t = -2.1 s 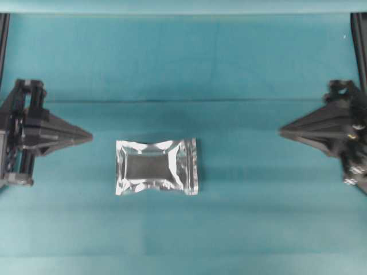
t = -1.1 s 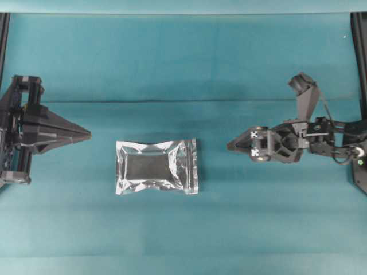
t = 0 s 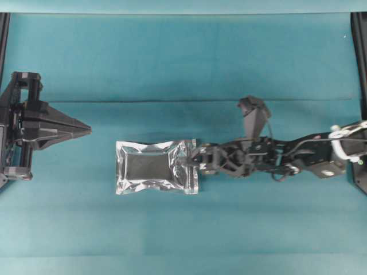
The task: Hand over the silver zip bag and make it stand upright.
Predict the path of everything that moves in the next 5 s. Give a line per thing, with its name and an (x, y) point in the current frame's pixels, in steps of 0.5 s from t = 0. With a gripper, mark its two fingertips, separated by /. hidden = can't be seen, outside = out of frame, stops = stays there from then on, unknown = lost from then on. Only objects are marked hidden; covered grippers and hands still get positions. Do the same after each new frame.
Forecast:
silver zip bag: (157, 167) (156, 167) (155, 167) (176, 161) (197, 155) (198, 150) (189, 150) (187, 152) stops
robot's left gripper: (92, 129)/(92, 129) (91, 129)/(91, 129) (87, 124)/(87, 124) (84, 124)/(84, 124) (82, 124)/(82, 124) (81, 125)/(81, 125) (81, 127)/(81, 127) (81, 128)/(81, 128) (84, 126)/(84, 127) (102, 121)/(99, 160) (128, 139)/(126, 175)
robot's right gripper: (185, 158)/(207, 160) (170, 160)/(192, 162) (181, 162)/(183, 162) (177, 152)/(179, 150) (192, 145)/(194, 142) (195, 138)/(195, 135) (185, 142)/(184, 139) (190, 149)/(189, 146) (183, 150)/(182, 146) stops

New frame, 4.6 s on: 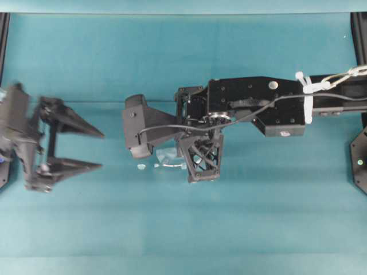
robot's left gripper: (107, 131)/(103, 168) (133, 140)/(133, 175) (163, 136)/(166, 169) (184, 135)/(188, 167) (187, 140)/(190, 162) (188, 147)/(190, 160) (188, 149)/(189, 161) (188, 150)/(189, 161) (188, 154)/(190, 165) stops
robot's right gripper: (184, 149)/(183, 145) (183, 148)/(183, 144) (184, 149)/(183, 145) (183, 145)/(183, 141) (183, 145)/(183, 141) (182, 145)/(181, 141) (186, 154)/(184, 133) (196, 152)/(195, 113) (203, 151)/(202, 111) (214, 150)/(213, 108) (241, 147)/(241, 102)

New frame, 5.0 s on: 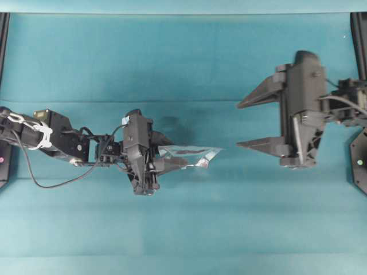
robot's right gripper: (241, 147)/(241, 102) (245, 148)/(245, 104) (246, 150)/(246, 106) (246, 150)/(246, 107) stops

